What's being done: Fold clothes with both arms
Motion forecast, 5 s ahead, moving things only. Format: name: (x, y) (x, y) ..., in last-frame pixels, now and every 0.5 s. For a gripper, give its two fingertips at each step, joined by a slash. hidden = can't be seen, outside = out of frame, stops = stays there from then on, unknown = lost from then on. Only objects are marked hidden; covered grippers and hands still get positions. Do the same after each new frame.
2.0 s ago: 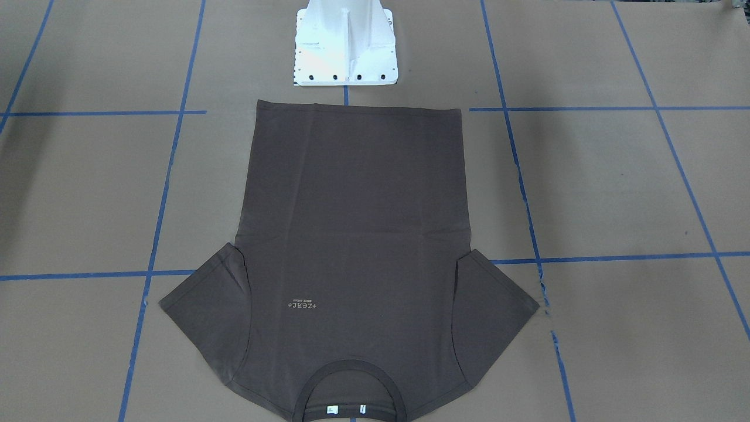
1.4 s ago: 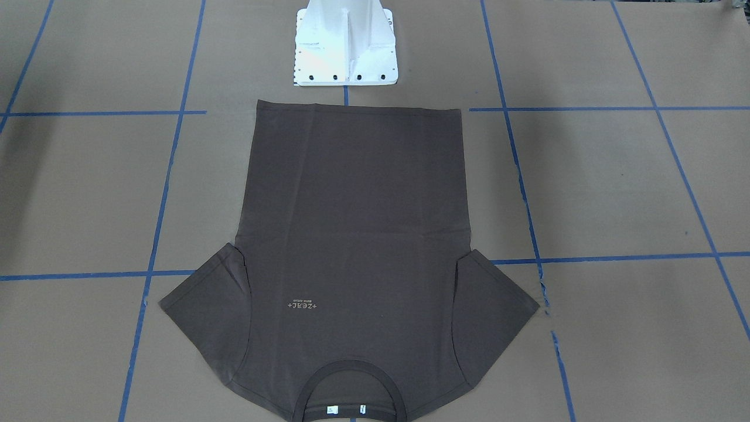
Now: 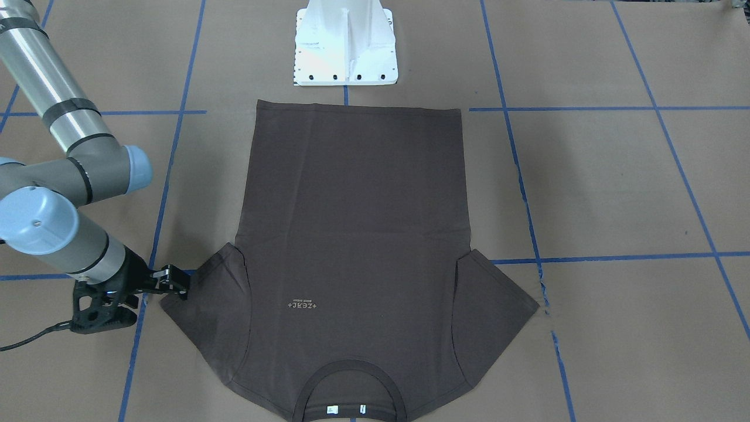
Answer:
robot's left gripper: outside outside outside outside outside outside outside outside (692, 262)/(646, 258) (574, 287)/(532, 286) (551, 303)/(511, 303)
robot's right gripper: (182, 296)/(137, 305) (192, 297)/(150, 304) (186, 301)/(154, 306) (182, 304)/(173, 306) (198, 307)/(197, 307) (261, 310)/(261, 310) (309, 307)/(302, 309) (328, 295)/(287, 311) (317, 273)/(268, 290) (275, 237)/(224, 257) (268, 233)/(217, 253)

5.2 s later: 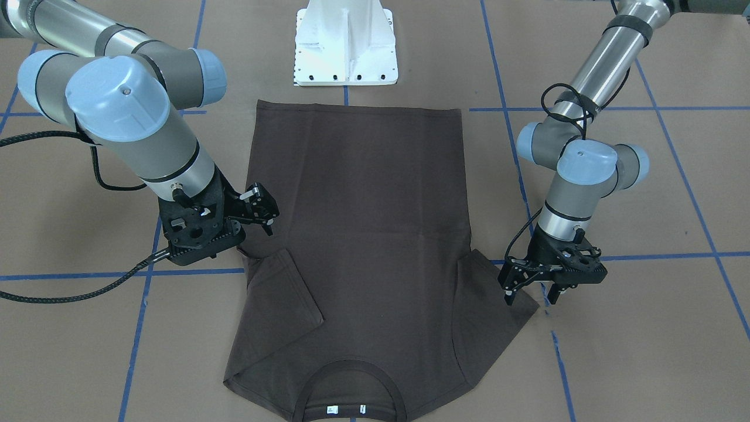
robot's left gripper: (548, 302)/(508, 303) (546, 302)/(508, 302) (548, 305)/(512, 306) (546, 308)/(514, 309) (530, 312)/(525, 312) (516, 310)/(515, 310) (464, 309)/(463, 309) (413, 304)/(411, 304) (408, 295)/(384, 298) (428, 271)/(383, 274) (486, 219)/(440, 216)
robot's right gripper: (268, 233)/(216, 253) (267, 234)/(216, 254) (267, 234)/(216, 255) (267, 234)/(216, 255) (267, 234)/(216, 255) (267, 235)/(215, 255) (265, 235)/(214, 256) (263, 236)/(212, 256) (262, 236)/(211, 256) (274, 214)/(226, 232) (268, 159)/(225, 167)

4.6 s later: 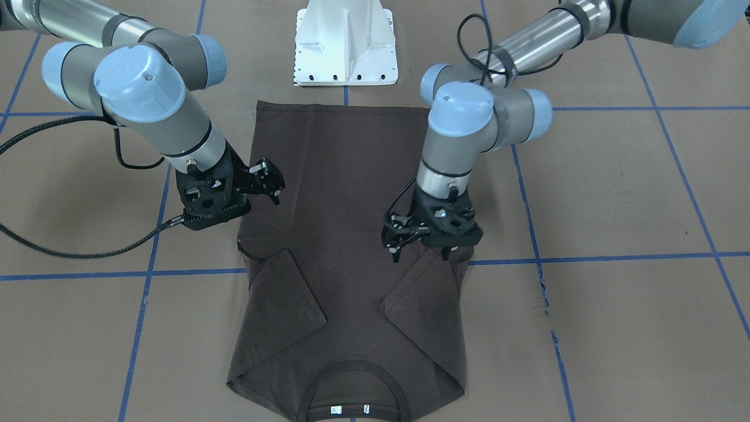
robot's left gripper: (441, 259)/(396, 260) (495, 208)/(450, 205) (502, 194)/(458, 190) (502, 194)/(457, 189) (502, 193)/(457, 189) (502, 193)/(458, 189) (503, 193)/(458, 189) (511, 191)/(467, 189) (493, 142)/(459, 146) (464, 111)/(435, 119) (463, 103)/(436, 114)
robot's right gripper: (275, 202)/(228, 218) (267, 148)/(226, 153) (280, 120)/(245, 118) (277, 110)/(244, 106) (277, 107)/(245, 103) (275, 107)/(250, 104) (262, 109)/(261, 108) (262, 104)/(261, 104) (259, 98)/(258, 98) stops

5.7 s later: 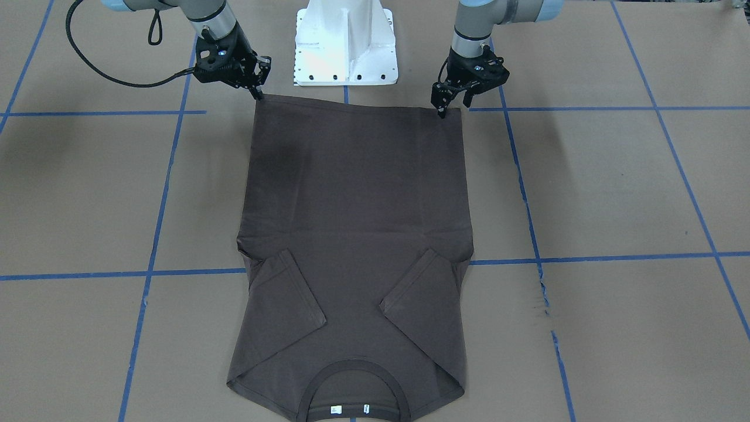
dark brown T-shirt: (353, 263) (353, 263) (353, 260) (354, 232) (356, 204) (358, 181) (361, 205) (363, 226) (364, 232) (364, 238) (365, 243)
robot's left gripper: (465, 107)/(441, 117) (462, 110)/(445, 118) (454, 113)/(453, 113) (452, 98)/(452, 99) (435, 33)/(434, 33) (435, 30)/(434, 30) (449, 73)/(449, 73) (467, 139)/(466, 139) (489, 197)/(488, 197) (508, 240)/(507, 240) (507, 247)/(506, 248)
robot's right gripper: (260, 98)/(259, 98) (260, 97)/(259, 97) (260, 97)/(259, 98) (256, 87)/(255, 87) (245, 43)/(244, 43) (235, 51)/(234, 52) (234, 113)/(233, 113) (235, 191)/(234, 191) (244, 240)/(242, 240) (233, 276)/(232, 276) (243, 291)/(242, 291)

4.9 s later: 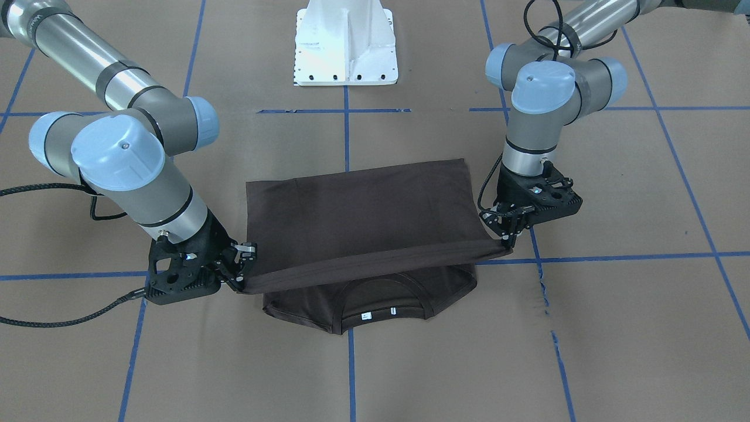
dark brown T-shirt: (364, 243) (366, 244) (367, 245) (367, 245) (367, 245) (367, 245) (350, 229) (321, 200) (303, 180) (290, 165) (287, 161)
robot's left gripper: (507, 246)/(507, 246) (503, 257)/(502, 257) (518, 256)/(491, 264) (521, 241)/(479, 251) (521, 227)/(479, 236) (522, 226)/(479, 234) (522, 226)/(480, 234) (522, 224)/(479, 232) (514, 215)/(472, 223) (450, 163)/(416, 174) (418, 134)/(392, 148)
robot's right gripper: (241, 287)/(239, 288) (245, 300)/(244, 301) (263, 295)/(232, 302) (275, 227)/(232, 235) (268, 193)/(231, 198) (264, 192)/(245, 194) (254, 188)/(253, 188) (237, 141)/(237, 141) (227, 72)/(226, 73) (252, 69)/(222, 79) (258, 85)/(221, 99)

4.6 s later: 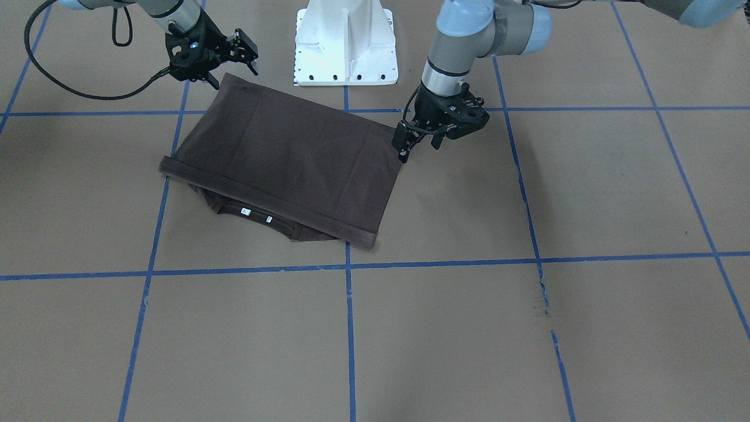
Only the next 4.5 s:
dark brown T-shirt: (287, 161) (287, 161) (289, 162) (292, 164) (327, 184) (345, 216) (348, 235) stops
robot's left gripper: (435, 150)/(404, 162) (417, 135)/(393, 148) (412, 142)/(401, 149) (413, 147)/(412, 148) (452, 201)/(451, 201) (441, 284)/(440, 285) (420, 329)/(418, 330) (442, 338)/(416, 341) (478, 272)/(433, 276) (472, 193)/(425, 195)
robot's right gripper: (256, 75)/(222, 87) (258, 87)/(220, 101) (257, 88)/(219, 102) (255, 88)/(218, 102) (254, 89)/(216, 103) (255, 91)/(217, 105) (259, 96)/(222, 110) (262, 107)/(223, 119) (300, 131)/(260, 140) (314, 139)/(276, 144)

